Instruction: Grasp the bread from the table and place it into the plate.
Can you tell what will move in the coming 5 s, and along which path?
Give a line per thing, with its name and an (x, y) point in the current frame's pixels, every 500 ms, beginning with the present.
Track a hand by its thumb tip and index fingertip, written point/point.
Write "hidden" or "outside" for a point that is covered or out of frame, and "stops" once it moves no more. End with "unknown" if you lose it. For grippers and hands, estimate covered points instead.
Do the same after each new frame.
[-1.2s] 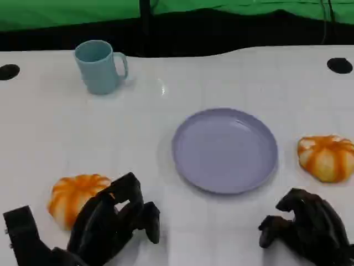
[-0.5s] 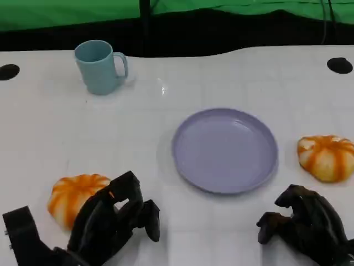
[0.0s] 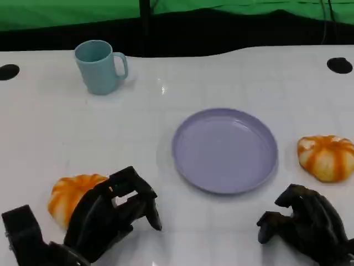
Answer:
round orange-striped bread: (81, 202) (81, 202) (81, 202) (81, 202) (81, 202) (81, 202) (81, 198) (83, 190) (85, 186) (86, 182) (84, 166)
hand on the left: (159, 229)/(155, 196) (149, 217)/(151, 194) (133, 210)/(138, 187) (102, 224)/(101, 168) (89, 227)/(97, 171) (86, 225)/(98, 176) (83, 221)/(94, 179) (84, 211)/(93, 176) (88, 206)/(94, 170) (93, 201)/(95, 165) (103, 182)/(97, 148)

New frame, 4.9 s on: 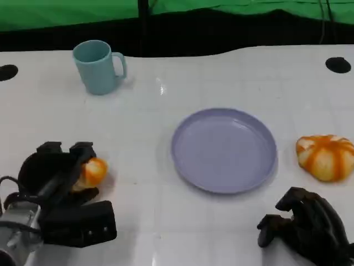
round orange-striped bread: (80, 173) (99, 140) (123, 127) (160, 119) (194, 118) (214, 123) (221, 132) (226, 141) (227, 143) stops
hand on the left: (97, 191)/(91, 157) (125, 152)/(118, 119) (149, 141)/(144, 108) (182, 135)/(180, 103) (212, 136)/(210, 103) (226, 142)/(227, 107) (226, 149)/(231, 111) (222, 156)/(232, 115) (217, 158)/(224, 113) (211, 158)/(213, 111) (196, 166)/(190, 128)
hand on the right: (262, 245)/(276, 207) (262, 246)/(276, 206) (261, 246)/(274, 207) (259, 247)/(273, 208) stops

